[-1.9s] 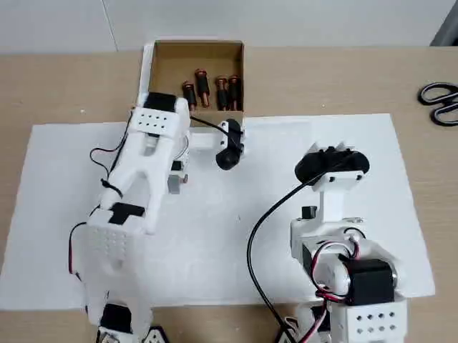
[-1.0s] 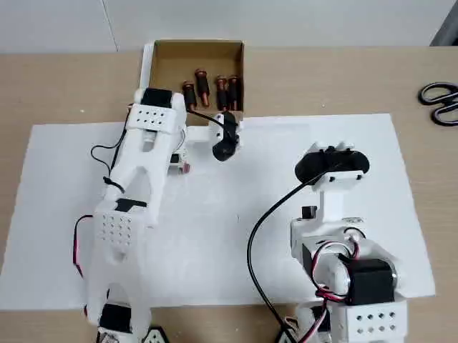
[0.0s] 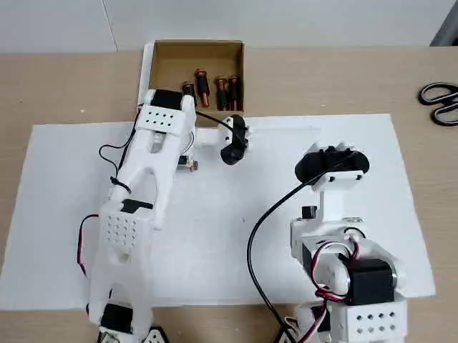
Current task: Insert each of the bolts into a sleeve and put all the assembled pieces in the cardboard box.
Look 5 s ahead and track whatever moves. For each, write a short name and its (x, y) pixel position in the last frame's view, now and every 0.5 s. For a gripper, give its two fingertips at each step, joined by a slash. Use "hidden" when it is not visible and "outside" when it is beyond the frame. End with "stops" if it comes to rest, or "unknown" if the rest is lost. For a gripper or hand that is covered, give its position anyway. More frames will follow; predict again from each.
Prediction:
copper bolt: (180, 164) hidden hidden (152, 49) (138, 105) (166, 147) (190, 181) (197, 188) (205, 194) (205, 195) (218, 211)
black sleeve: (314, 212) (314, 212) (301, 215) (292, 216) (285, 217) (259, 217) (237, 217) (231, 222) (224, 226) (227, 226) (228, 225)
left gripper: (186, 161)/(185, 169) (182, 116)/(182, 124) (171, 67)/(175, 71) (151, 45)/(160, 46) (130, 99)/(145, 100) (154, 139)/(168, 137) (175, 171)/(188, 168) (182, 177)/(195, 174) (188, 182)/(202, 180) (188, 182)/(203, 181) (204, 199)/(217, 200)
right gripper: (313, 219)/(318, 207) (313, 219)/(318, 207) (299, 222)/(304, 210) (289, 223)/(296, 211) (280, 223)/(291, 212) (249, 221)/(265, 211) (224, 219)/(244, 211) (218, 223)/(238, 215) (212, 227)/(232, 218) (214, 227)/(233, 215) (217, 226)/(232, 213)

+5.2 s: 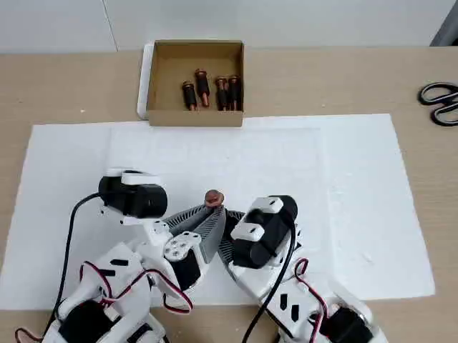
copper bolt: (223, 218) (224, 219) (225, 222) (229, 223) (245, 213) (261, 187) (252, 133) (233, 87) (223, 76) (217, 80) (211, 87)
black sleeve: (228, 225) (227, 224) (226, 224) (229, 224) (245, 213) (259, 189) (250, 135) (232, 88) (221, 77) (216, 80) (210, 87)
left gripper: (210, 205)/(223, 207) (211, 205)/(228, 212) (206, 198)/(238, 213) (195, 184)/(233, 196) (174, 155)/(198, 161) (156, 117)/(164, 118) (151, 101)/(159, 101) stops
right gripper: (218, 226)/(232, 212) (217, 225)/(231, 211) (216, 226)/(231, 212) (218, 225)/(236, 211) (233, 212)/(251, 202) (251, 191)/(267, 184) (244, 139)/(258, 133) (225, 92)/(239, 88) (215, 82)/(229, 77) (210, 85)/(223, 80) (204, 87)/(221, 81)

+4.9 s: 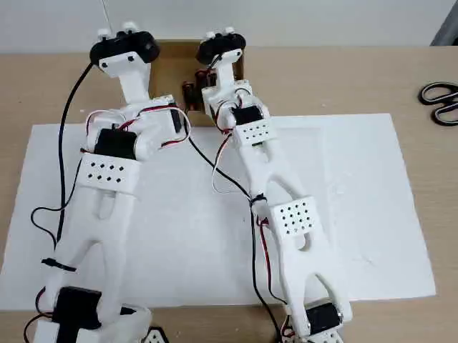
copper bolt: (213, 84) (205, 94) stops
black sleeve: (213, 84) (205, 93) stops
assembled bolt and sleeve: (202, 87) (193, 89) stops
left gripper: (152, 102)/(160, 102) (151, 99)/(159, 99) (146, 99)/(154, 98) (138, 109)/(147, 108) (127, 126)/(136, 126) (113, 152)/(120, 151) (98, 163)/(105, 162) (102, 178)/(109, 177) (110, 192)/(116, 192) (120, 206)/(126, 205) (128, 217)/(134, 216)
right gripper: (207, 86)/(221, 81) (202, 77)/(223, 71) (209, 63)/(230, 57) (218, 67)/(237, 63) (223, 64)/(240, 61) (294, 61)/(306, 58) (338, 108)/(347, 106) (326, 171)/(334, 170) (319, 204)/(326, 203) (315, 216)/(322, 215) (312, 224)/(319, 222)

